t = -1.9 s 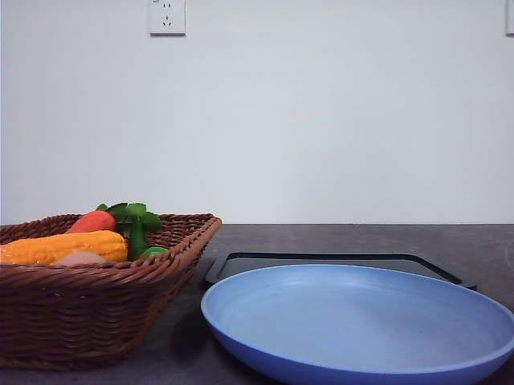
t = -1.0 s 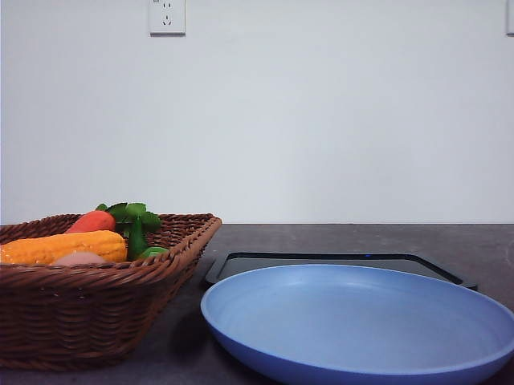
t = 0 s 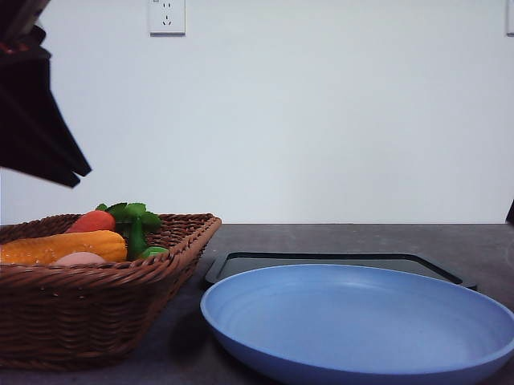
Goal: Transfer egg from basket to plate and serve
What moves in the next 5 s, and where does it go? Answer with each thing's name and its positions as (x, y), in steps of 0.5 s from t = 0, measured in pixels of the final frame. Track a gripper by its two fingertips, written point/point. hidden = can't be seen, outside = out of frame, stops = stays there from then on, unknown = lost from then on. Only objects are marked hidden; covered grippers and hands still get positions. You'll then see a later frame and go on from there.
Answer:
brown egg: (79, 278) (79, 278) (79, 278) (79, 278) (79, 278) (79, 278) (61, 260) (229, 142) (320, 164) (339, 243) (330, 257)
blue plate: (359, 325) (359, 325) (359, 323) (399, 279) (404, 275) (404, 274) (404, 274) (400, 272) (398, 271) (397, 271) (391, 268)
robot's left gripper: (77, 187)/(92, 170) (88, 191)/(112, 164) (85, 193)/(112, 164) (55, 226)/(98, 196) (63, 270)/(111, 256) (69, 310)/(114, 300) (80, 290)/(97, 287) (245, 130)/(260, 119) (363, 210)/(386, 205) (357, 258)/(391, 258) (344, 237)/(389, 234)
robot's right gripper: (501, 216)/outside (459, 299)/(484, 317) (454, 320)/(454, 320) (498, 261)/(498, 261) (503, 255)/(503, 255) (504, 256)/(504, 256) (504, 256)/(504, 256) (501, 255)/(501, 255) (503, 257)/(503, 257) (504, 258)/(504, 258) (510, 263)/(510, 263)

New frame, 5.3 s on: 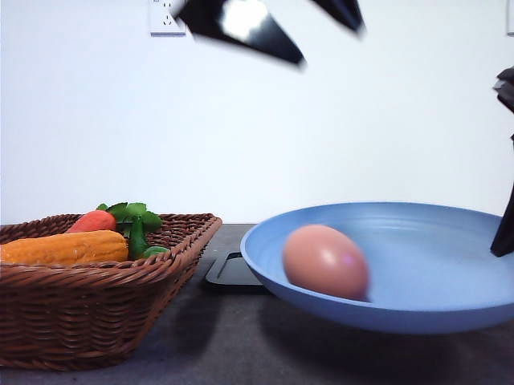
brown egg: (325, 265) (338, 237) (309, 253) (304, 253) (311, 255) stops
blue plate: (388, 267) (355, 234) (334, 254) stops
robot's left gripper: (319, 62)/(360, 37) outside outside outside outside outside (29, 32)/(29, 32) outside outside outside outside
robot's right gripper: (493, 253)/(493, 253) (431, 233)/(431, 233) (400, 260)/(401, 260) (400, 252)/(418, 266) (462, 162)/(477, 176) (508, 65)/(508, 65) (505, 16)/(505, 16) (499, 121)/(499, 121) (497, 113)/(497, 113) stops

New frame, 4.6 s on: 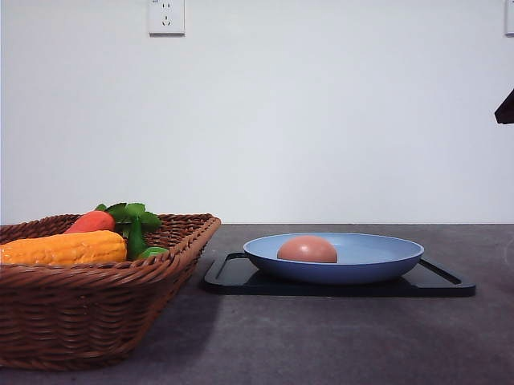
robot's right gripper: (497, 112)/(497, 112) (497, 112)/(497, 112) (497, 112)/(497, 112) (497, 112)/(497, 112) (497, 112)/(497, 112) (498, 112)/(498, 112) outside outside outside stops

